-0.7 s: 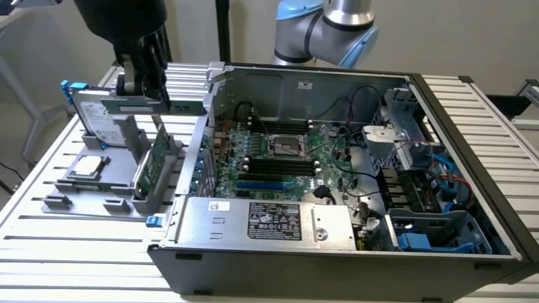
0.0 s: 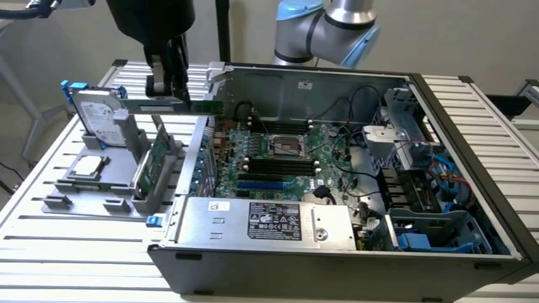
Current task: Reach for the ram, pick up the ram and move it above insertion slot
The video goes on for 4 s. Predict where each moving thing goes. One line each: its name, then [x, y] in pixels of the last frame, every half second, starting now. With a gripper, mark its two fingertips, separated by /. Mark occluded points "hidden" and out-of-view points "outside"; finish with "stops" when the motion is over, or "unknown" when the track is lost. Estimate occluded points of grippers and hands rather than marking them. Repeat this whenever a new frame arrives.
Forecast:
green RAM stick: [173, 107] [191, 107] [207, 108] [223, 108] [240, 109] [250, 109] [259, 110] [269, 111] [278, 112]
gripper: [187, 107]/[187, 109] [204, 108]/[204, 110] [221, 108]/[221, 110] [238, 109]/[238, 111] [254, 109]/[254, 111] [271, 110]/[271, 112] [287, 112]/[287, 114] [294, 112]/[295, 114] [295, 113]/[296, 115]

